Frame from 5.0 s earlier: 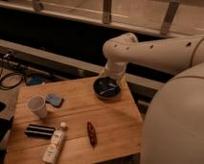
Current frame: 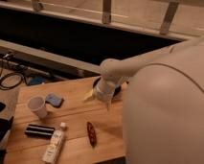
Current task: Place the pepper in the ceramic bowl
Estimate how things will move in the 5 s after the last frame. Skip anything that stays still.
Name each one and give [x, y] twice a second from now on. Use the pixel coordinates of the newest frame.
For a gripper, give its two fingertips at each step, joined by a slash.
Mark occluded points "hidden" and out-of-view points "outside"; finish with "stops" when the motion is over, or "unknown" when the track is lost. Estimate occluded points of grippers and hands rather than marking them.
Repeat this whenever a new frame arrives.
robot's right gripper: [85, 104]/[107, 110] [82, 109]/[104, 114] [80, 113]/[102, 119] [78, 117]/[100, 121] [78, 120]/[100, 124] [79, 123]/[101, 128] [80, 124]/[102, 129] [79, 125]/[101, 129] [81, 129]/[103, 134] [79, 130]/[101, 134] [79, 130]/[100, 135]

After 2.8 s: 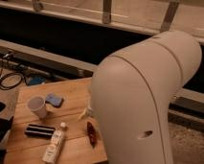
robot's right gripper: [80, 124]/[102, 129] [79, 124]/[101, 128] [80, 128]/[101, 133] [79, 129]/[101, 134] [79, 130]/[100, 135] [79, 130]/[100, 135] [79, 130]/[100, 135] [79, 130]/[100, 135] [80, 130]/[102, 135] [82, 130]/[103, 136] [85, 132]/[106, 139]

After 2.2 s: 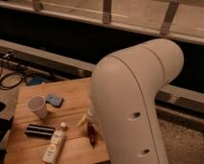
robot's right gripper: [79, 130]/[100, 135] [79, 130]/[100, 135] [79, 130]/[100, 135] [80, 130]/[101, 135] [81, 130]/[102, 136] [83, 131]/[104, 137] [86, 133]/[107, 140] [86, 133]/[107, 141] [86, 133]/[107, 141] [85, 132]/[106, 139] [80, 133]/[102, 137]

